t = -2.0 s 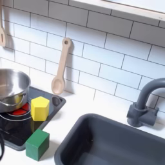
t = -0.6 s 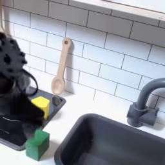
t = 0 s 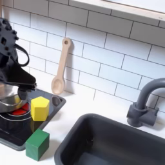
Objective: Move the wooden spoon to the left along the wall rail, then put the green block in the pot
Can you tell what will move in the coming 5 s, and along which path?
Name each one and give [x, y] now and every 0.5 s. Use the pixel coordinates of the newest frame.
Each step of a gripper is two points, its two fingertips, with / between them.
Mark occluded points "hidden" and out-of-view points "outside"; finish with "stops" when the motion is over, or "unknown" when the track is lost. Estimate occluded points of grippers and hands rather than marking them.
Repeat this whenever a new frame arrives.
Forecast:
gripper: outside/[26, 92] outside/[26, 92] [8, 79]/[32, 85] [21, 75]/[42, 82] [29, 74]/[48, 79] [42, 73]/[60, 78] [44, 74]/[62, 79] [45, 72]/[63, 76] [47, 70]/[65, 75] [48, 69]/[66, 74] [50, 69]/[67, 73]

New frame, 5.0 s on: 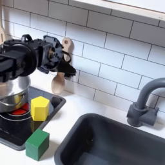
wooden spoon: [61, 67] [61, 67] [61, 67] [60, 66] [61, 67] [57, 65] [47, 60] [43, 52] [40, 41] [37, 32] [37, 25]
gripper: [50, 69]/[67, 73] [51, 68]/[68, 72] [54, 67]/[67, 70] [59, 67]/[63, 68] [58, 68]/[63, 69] [53, 66]/[58, 66] [46, 61]/[51, 62] [41, 54]/[46, 55] [38, 43]/[43, 43] [36, 35]/[41, 35] [35, 25]/[40, 25]

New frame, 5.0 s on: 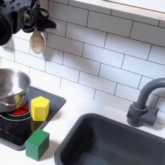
gripper: [35, 25]/[40, 25] [34, 24]/[39, 24] [34, 25]/[39, 25] [34, 25]/[39, 25] [34, 25]/[39, 26] [35, 26]/[40, 26] [35, 26]/[40, 27] [34, 29]/[40, 29] [28, 38]/[46, 40] [28, 46]/[46, 49] [27, 45]/[46, 47]

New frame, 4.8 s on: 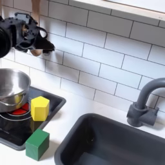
gripper: [28, 46]/[46, 48] [25, 45]/[45, 47] [25, 49]/[47, 50] [16, 65]/[40, 66] [13, 88]/[37, 91] [17, 104]/[41, 108] [23, 113]/[46, 119] [23, 121]/[46, 127] [24, 128]/[47, 135] [25, 133]/[48, 139] [25, 134]/[47, 140]

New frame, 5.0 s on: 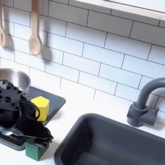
green block: [37, 145] [37, 145] [37, 145] [37, 145] [37, 145] [37, 145] [37, 145] [37, 145] [34, 144] [34, 145] [29, 130]
gripper: [25, 134]/[47, 140] [32, 124]/[55, 130] [33, 123]/[56, 129] [29, 130]/[52, 136] [23, 137]/[46, 144] [25, 139]/[47, 146] [27, 141]/[49, 148] [29, 141]/[50, 148] [33, 141]/[45, 145] [33, 142]/[44, 146] [29, 128]/[40, 131]

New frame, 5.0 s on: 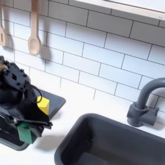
green block: [29, 130] [27, 109] [24, 88] [16, 81] [7, 74] [2, 74] [0, 77] [0, 79] [0, 83] hidden hidden
gripper: [29, 128]/[40, 131] [28, 104]/[40, 106] [24, 86]/[35, 87] [18, 75]/[29, 76] [7, 69]/[18, 70] outside/[8, 70] outside/[5, 73] outside/[5, 75] outside/[5, 78] outside/[5, 83] outside/[5, 86]

